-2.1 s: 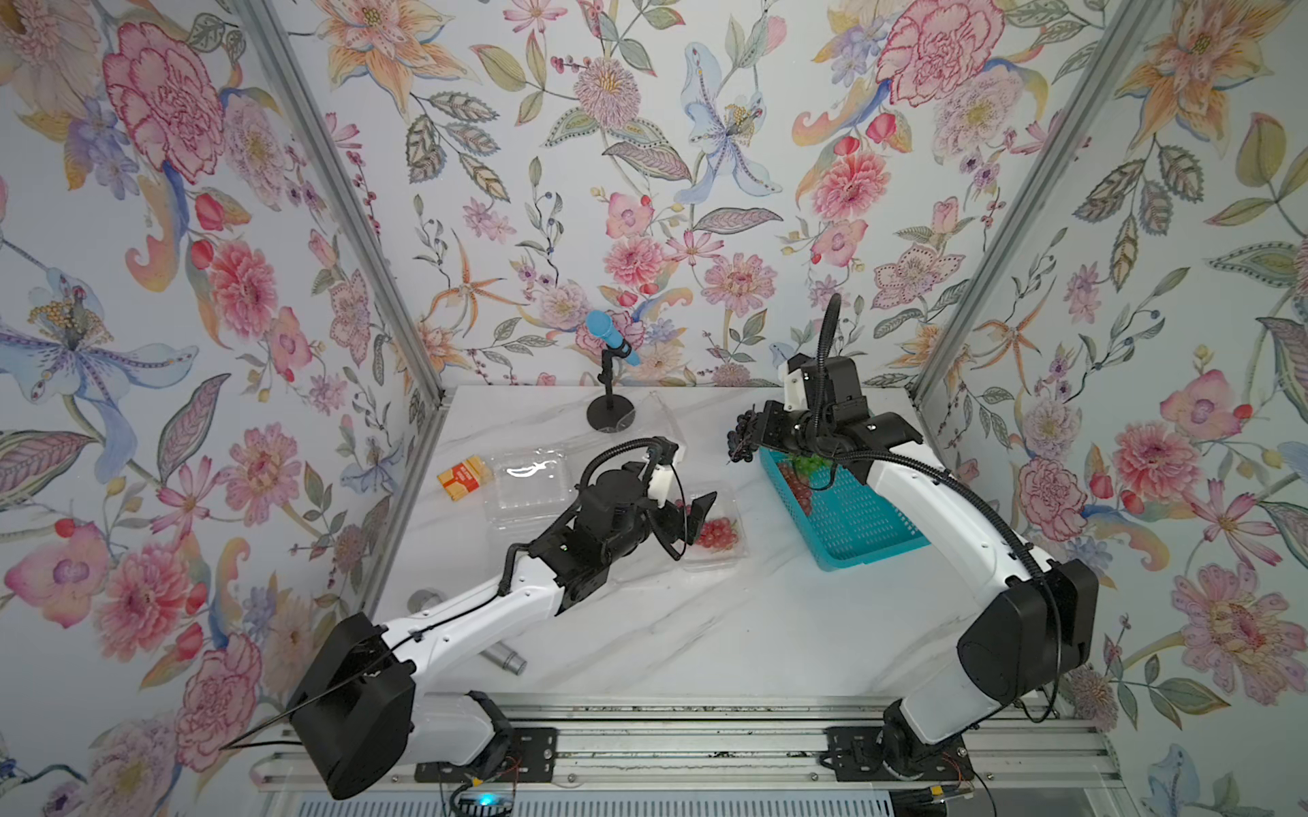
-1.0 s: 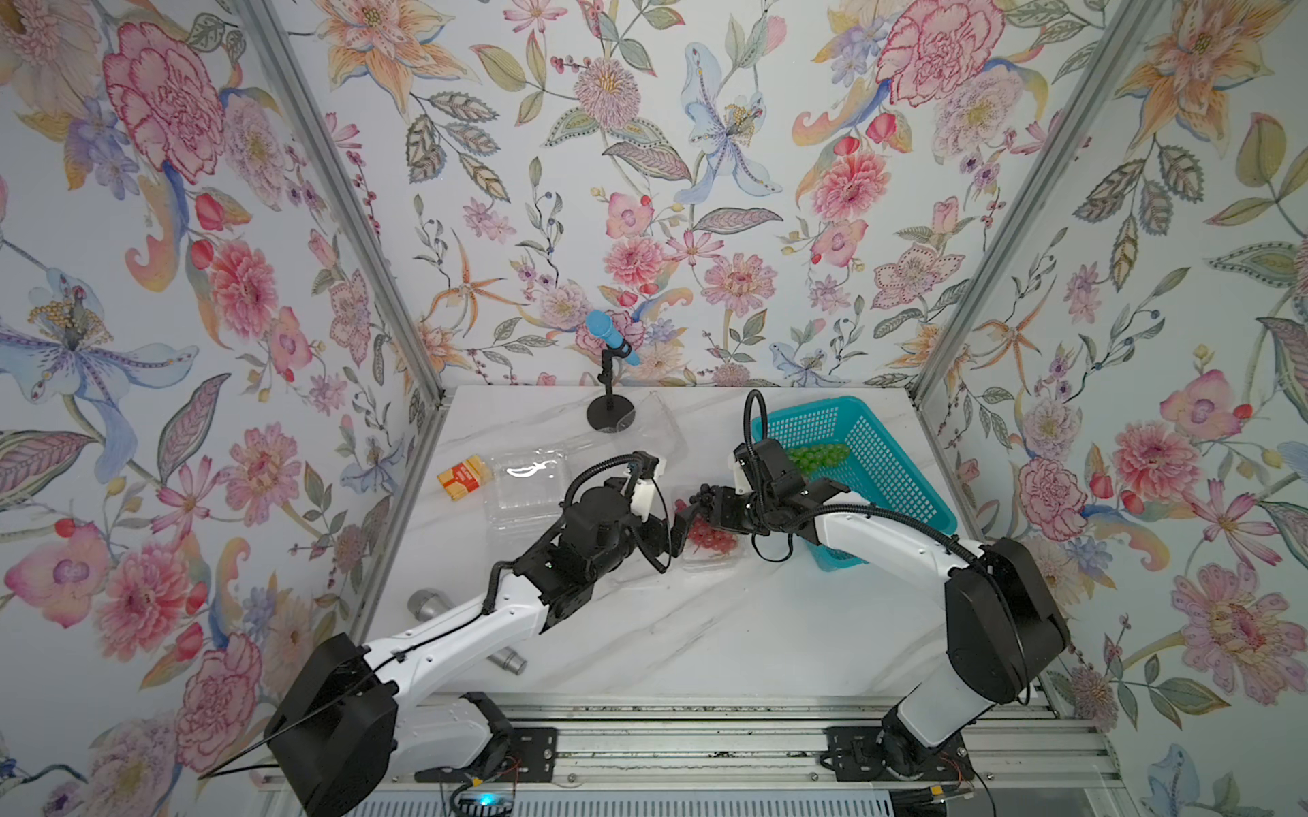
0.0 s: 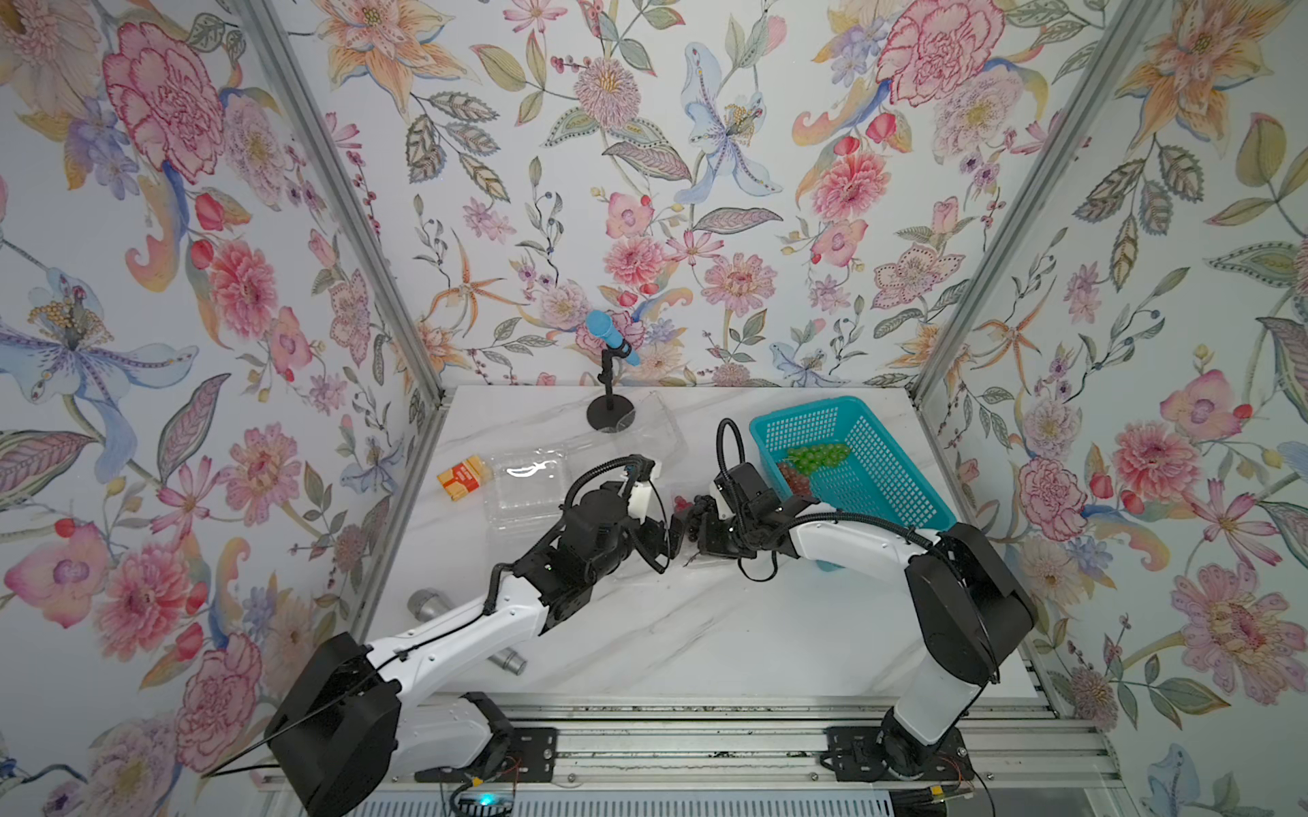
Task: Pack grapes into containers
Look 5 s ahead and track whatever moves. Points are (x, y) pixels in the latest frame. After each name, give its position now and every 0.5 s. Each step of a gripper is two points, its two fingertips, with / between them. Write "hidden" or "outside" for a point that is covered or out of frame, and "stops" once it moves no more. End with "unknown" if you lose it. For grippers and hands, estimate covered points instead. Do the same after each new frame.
robot's left gripper: (643, 485)/(692, 509) (643, 486)/(692, 509) (644, 486)/(693, 510) (644, 486)/(693, 510) (645, 486)/(693, 509) (617, 487)/(666, 501) (594, 503)/(642, 508) (590, 516)/(638, 519) (590, 518)/(638, 520) (592, 523)/(639, 524) (594, 532)/(640, 534)
robot's right gripper: (698, 545)/(701, 545) (698, 548)/(707, 549) (708, 536)/(722, 537) (708, 529)/(729, 528) (706, 503)/(747, 510) (677, 506)/(716, 516) (681, 501)/(719, 512) (721, 479)/(760, 492) (732, 465)/(773, 475) (708, 509)/(749, 515) (701, 509)/(741, 517)

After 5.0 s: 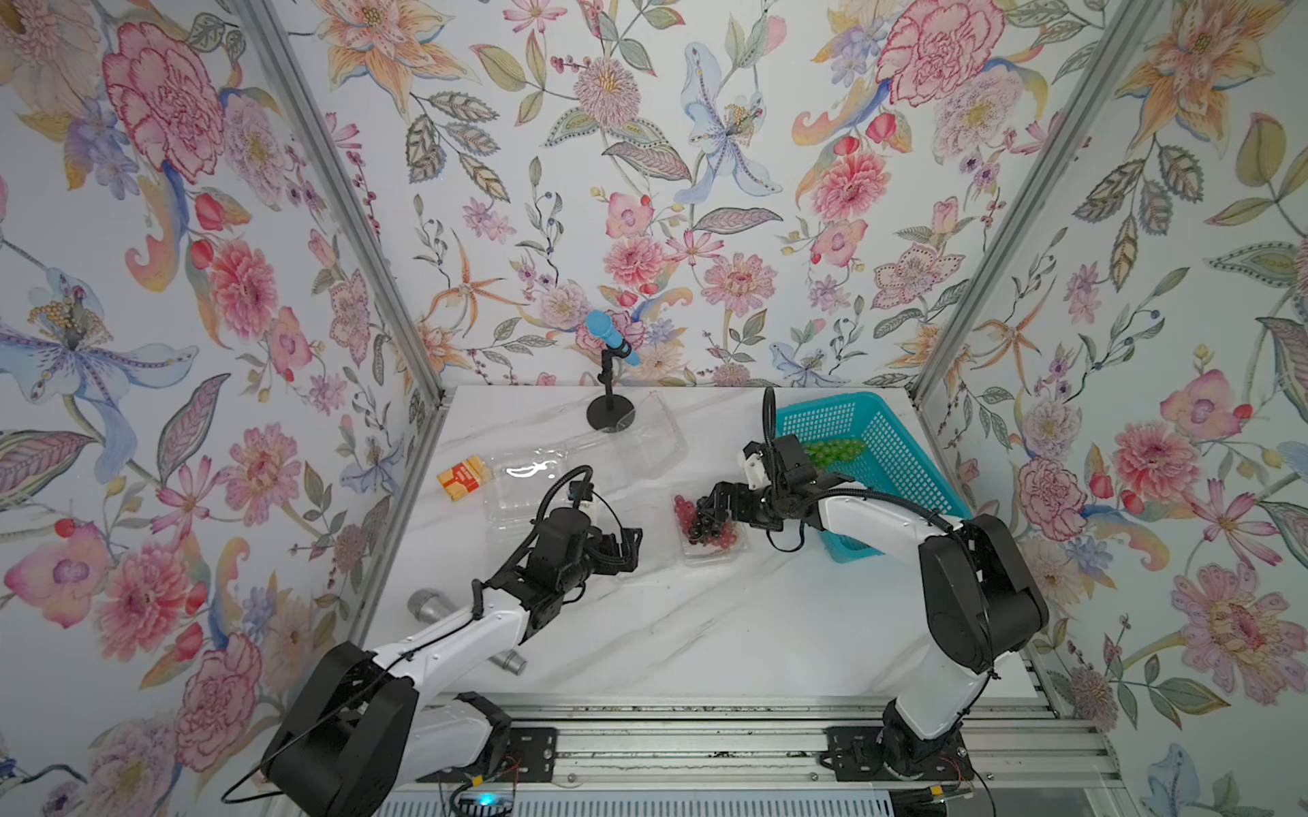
robot's left gripper: (594, 531)/(641, 533) (589, 549)/(635, 552) (585, 534)/(632, 532) (590, 528)/(636, 525) (583, 531)/(629, 527) (590, 531)/(636, 527) (596, 524)/(641, 522) (599, 505)/(645, 504) (621, 490)/(668, 494) (640, 478)/(688, 486) (648, 477)/(695, 488)
robot's right gripper: (703, 509)/(742, 517) (686, 515)/(727, 519) (701, 517)/(742, 521) (711, 511)/(752, 515) (708, 513)/(748, 516) (707, 513)/(747, 516) (707, 513)/(747, 516) (702, 511)/(741, 514) (698, 509)/(735, 514) (691, 510)/(726, 518) (674, 513)/(706, 523)

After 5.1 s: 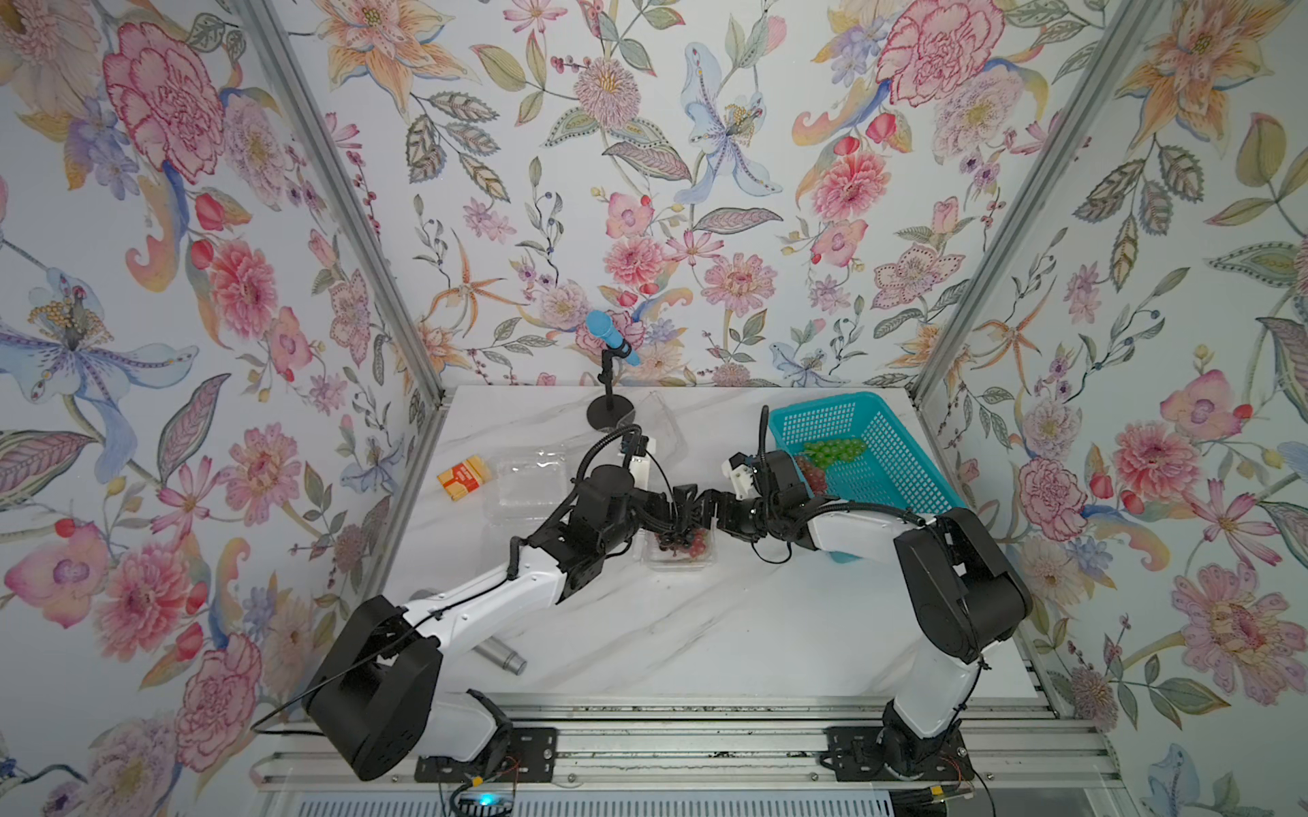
dark grape bunch: (683, 525) (683, 525) (685, 525) (683, 523) (673, 522) (656, 521) stops
clear clamshell container: (681, 527) (681, 529) (681, 529) (679, 529) (669, 528) (654, 527) stops
red grape bunch: (685, 537) (683, 537) (681, 535) (679, 535) (670, 535) (656, 535) stops
robot's left gripper: (649, 478)/(697, 489) (671, 492)/(717, 505) (673, 506)/(716, 512) (666, 518)/(709, 521) (659, 511)/(703, 515) (618, 485)/(665, 487) (628, 496)/(670, 491) (642, 501)/(682, 495) (644, 504)/(685, 498) (652, 505)/(693, 500) (658, 504)/(699, 500)
robot's right gripper: (683, 514)/(715, 525) (705, 509)/(738, 520) (715, 511)/(749, 522) (705, 526)/(739, 535) (690, 531)/(716, 538) (657, 524)/(680, 530) (661, 520)/(684, 528) (670, 531)/(693, 539) (682, 545)/(704, 551) (677, 548)/(695, 552) (677, 551)/(689, 555)

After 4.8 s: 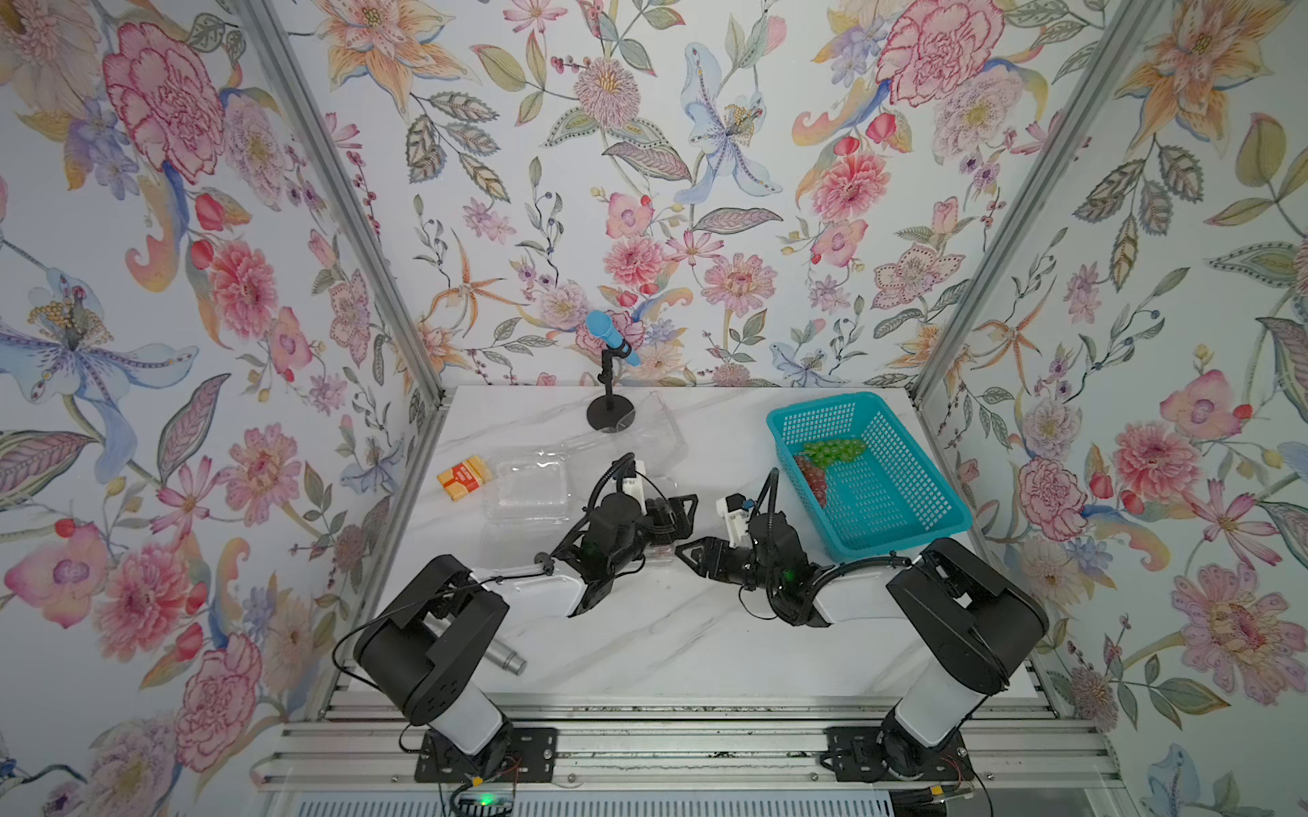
robot's right gripper: (676, 551)/(691, 555) (675, 548)/(685, 551) (674, 551)/(682, 554) (674, 550)/(678, 552) (671, 551)/(674, 552) (669, 551)/(672, 552) (665, 550)/(670, 552) stops

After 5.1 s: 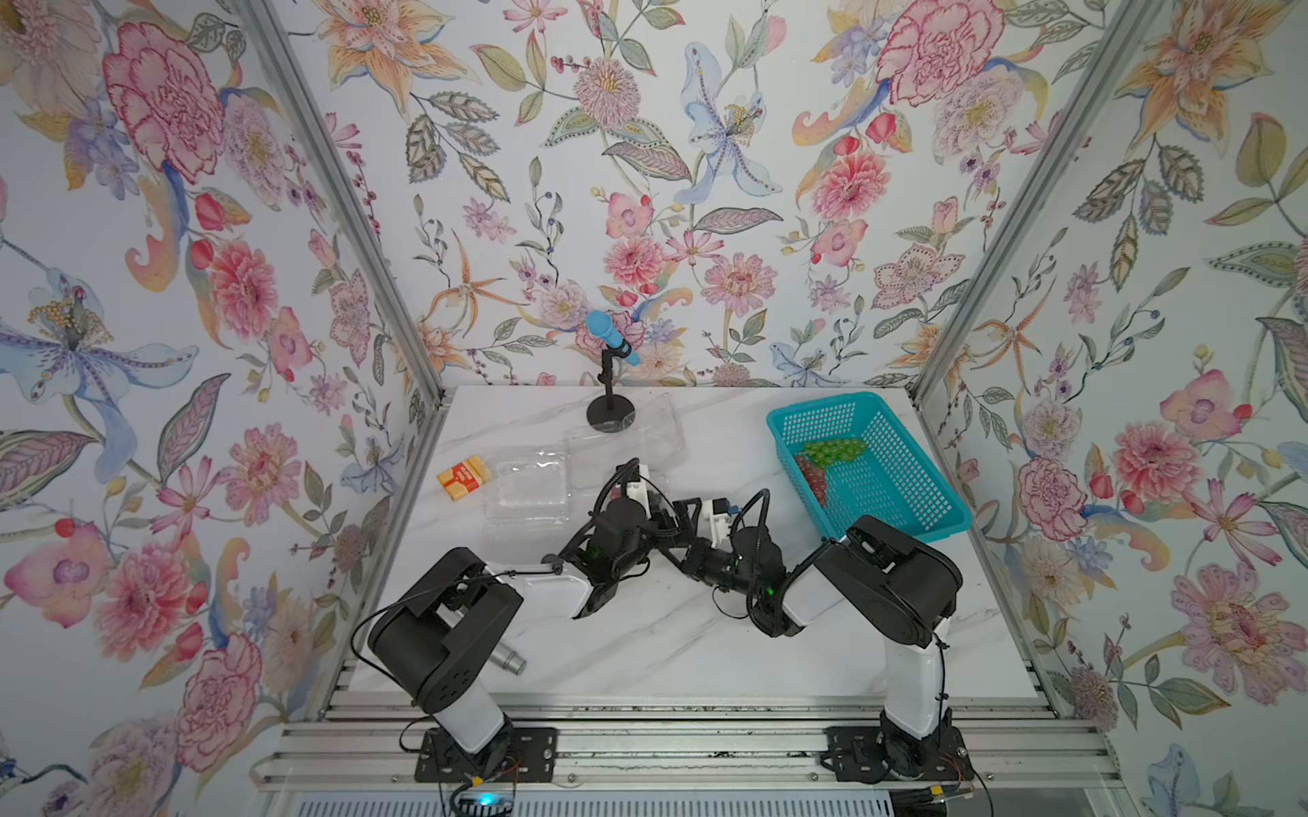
robot's left gripper: (660, 508)/(700, 503) (658, 506)/(698, 501) (639, 482)/(681, 478) (640, 488)/(681, 483) stops
robot's right gripper: (659, 547)/(661, 548) (658, 552)/(662, 554) (678, 533)/(691, 541) (683, 495)/(703, 512) (676, 480)/(696, 499) (669, 471)/(682, 485) (662, 472)/(669, 481) (661, 474)/(664, 477) (668, 484)/(670, 486) (674, 496)/(676, 498) (679, 494)/(682, 498)

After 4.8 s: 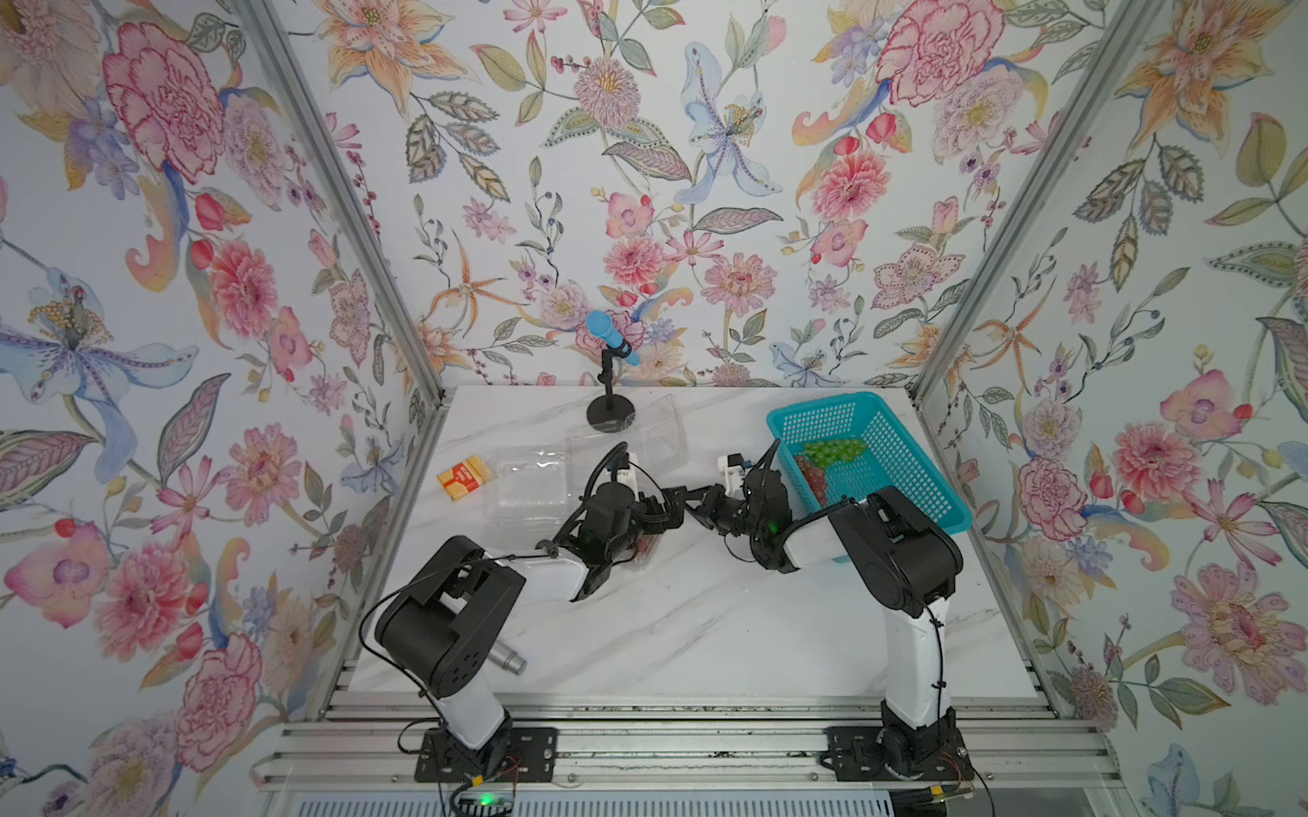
robot's left gripper: (644, 495)/(685, 490) (644, 496)/(684, 492) (644, 496)/(684, 491) (644, 496)/(684, 491) (644, 496)/(684, 491) (643, 497)/(683, 493) (643, 498)/(683, 493) (634, 469)/(680, 471) (592, 510)/(638, 507) (594, 519)/(636, 511) (624, 501)/(663, 494)
robot's right gripper: (676, 497)/(679, 499) (681, 493)/(685, 498) (676, 490)/(680, 496) (671, 494)/(675, 499) (672, 497)/(674, 500) (672, 498)/(673, 500) (677, 504)/(678, 505) (687, 498)/(700, 511) (663, 512)/(684, 528) (653, 508)/(669, 530) (666, 463)/(681, 486)

